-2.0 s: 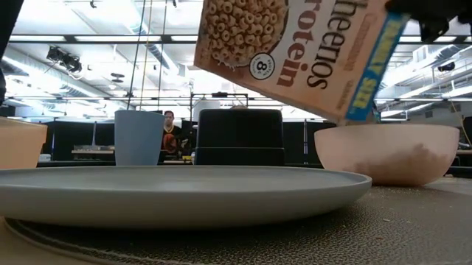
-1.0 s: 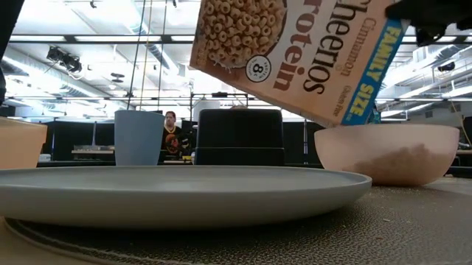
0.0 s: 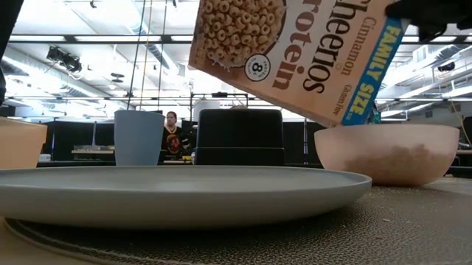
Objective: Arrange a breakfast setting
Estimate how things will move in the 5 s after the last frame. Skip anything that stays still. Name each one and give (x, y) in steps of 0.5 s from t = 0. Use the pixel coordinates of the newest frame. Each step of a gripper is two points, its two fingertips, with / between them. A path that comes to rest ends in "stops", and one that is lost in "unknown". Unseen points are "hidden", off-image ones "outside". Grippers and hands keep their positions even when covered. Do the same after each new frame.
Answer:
Cheerios Protein cereal box: (296, 38) (301, 32) (308, 26) (316, 15) (324, 4) (324, 0) (318, 2) (313, 7) (308, 13) (291, 5) (275, 11)
robot's left gripper: outside outside outside (235, 8)/(227, 1) (239, 7)/outside outside outside outside outside outside outside
robot's right gripper: (382, 15)/(382, 16) outside outside outside outside outside outside outside outside outside outside

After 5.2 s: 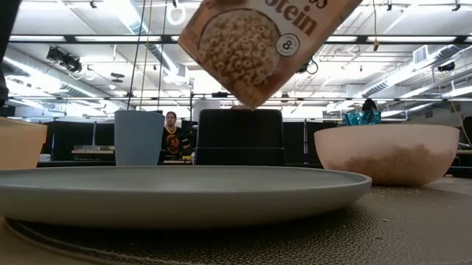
Cheerios Protein cereal box: (271, 18) (229, 31) (187, 44) (151, 56) (136, 76) (120, 99) (119, 103) (118, 106) stops
robot's left gripper: outside outside outside (141, 27)/(141, 27) (132, 54)/(132, 54) (118, 80)/(118, 80) (111, 89)/(116, 89) (105, 87)/(121, 89) (108, 76)/(126, 80) (111, 49)/(129, 52) (111, 8)/(128, 9)
robot's right gripper: outside outside outside outside outside outside outside/(359, 8) (355, 1)/(355, 13) stops

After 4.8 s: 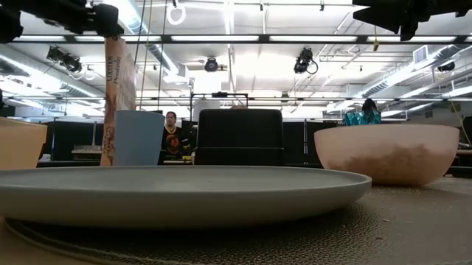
robot's left gripper: (105, 29)/(123, 32) outside outside (169, 1)/outside (158, 45)/(149, 32) (126, 46)/(94, 22) outside outside outside outside outside
robot's right gripper: (352, 2)/(353, 16) (349, 5)/(350, 18) (344, 26)/(342, 40) (340, 53)/(340, 65) (326, 56)/(327, 67) (312, 33)/(312, 44) (290, 36)/(296, 47) (275, 25)/(284, 35) (269, 21)/(278, 32) stops

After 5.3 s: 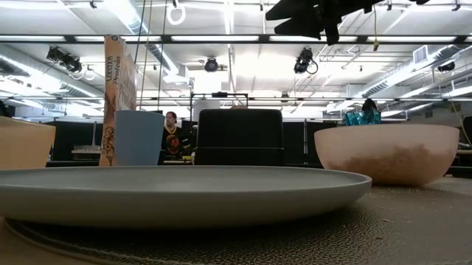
red and yellow apple: hidden hidden (71, 63) (122, 130) (137, 140) stops
robot's left gripper: outside outside (70, 12)/(67, 11) (123, 84)/(119, 83) (133, 91)/(120, 89) (173, 73)/(156, 68) (231, 48)/(231, 48) (229, 7)/(227, 2) (188, 15)/(181, 9) (169, 55)/(162, 51) (167, 62)/(160, 58)
robot's right gripper: (268, 19)/(276, 31) (269, 11)/(276, 26) outside/(291, 5) outside outside outside/(303, 1) (307, 35)/(312, 43) (273, 55)/(277, 59) (255, 62)/(257, 66) (237, 86)/(239, 88) (236, 95)/(237, 97)

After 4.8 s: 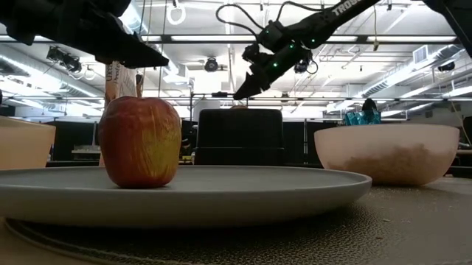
bagel half: (239, 123) (239, 123) (239, 123) (239, 123) (238, 115) (240, 70) (246, 58) (240, 76) (248, 125) (258, 160) (265, 177)
robot's left gripper: (167, 62)/(159, 58) (167, 62)/(161, 57) (167, 62)/(161, 57) (167, 63)/(160, 59) (166, 65)/(159, 61) (166, 65)/(159, 60) (167, 62)/(161, 58) (168, 41)/(162, 35) (170, 36)/(166, 30) (170, 35)/(166, 29) (171, 27)/(168, 20)
robot's right gripper: (234, 94)/(236, 96) (237, 100)/(239, 101) (239, 102)/(240, 104) (237, 108)/(239, 109) (238, 107)/(238, 107) (239, 53)/(239, 54) (239, 27)/(238, 29) (231, 54)/(230, 58) (225, 98)/(225, 104) (242, 123)/(243, 142) (262, 81)/(264, 96)

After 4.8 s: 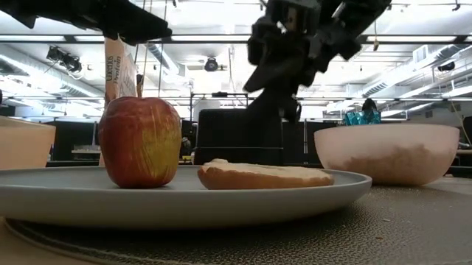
metal spoon: (367, 132) (367, 132) (367, 132) (367, 132) (366, 132) (360, 121) (345, 91) (330, 61) (323, 59) (327, 100) (331, 141)
robot's right gripper: (247, 89)/(248, 111) (301, 89)/(306, 93) (356, 100)/(363, 96) (361, 103)/(369, 99) (363, 103)/(367, 101) (367, 104)/(367, 104) (358, 83)/(359, 82) (354, 36)/(354, 36) (315, 23)/(315, 24) (281, 48)/(281, 49) (275, 93)/(274, 94)

